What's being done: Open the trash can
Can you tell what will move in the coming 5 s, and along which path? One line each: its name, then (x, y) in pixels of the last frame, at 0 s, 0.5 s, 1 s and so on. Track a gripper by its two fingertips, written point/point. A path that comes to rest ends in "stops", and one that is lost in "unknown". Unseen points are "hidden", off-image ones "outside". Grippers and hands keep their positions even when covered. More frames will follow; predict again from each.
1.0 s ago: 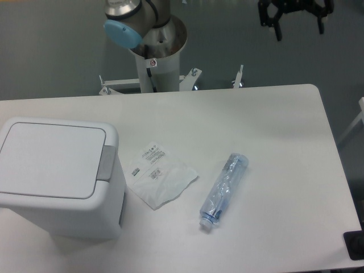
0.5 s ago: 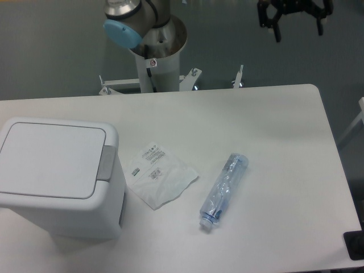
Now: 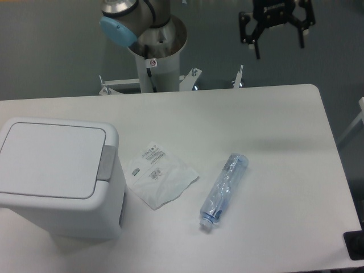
white trash can lid: (50, 160) (50, 160) (50, 160) (50, 160) (50, 160) (50, 160) (50, 160) (50, 160) (49, 160) (41, 154) (16, 137)
gripper: (304, 44)/(263, 55) (262, 75)/(222, 83) (229, 126)/(186, 131) (205, 151)/(162, 155) (179, 165)/(136, 168) (165, 166)/(122, 168) (161, 167)/(118, 168) (153, 167)/(111, 167) stops

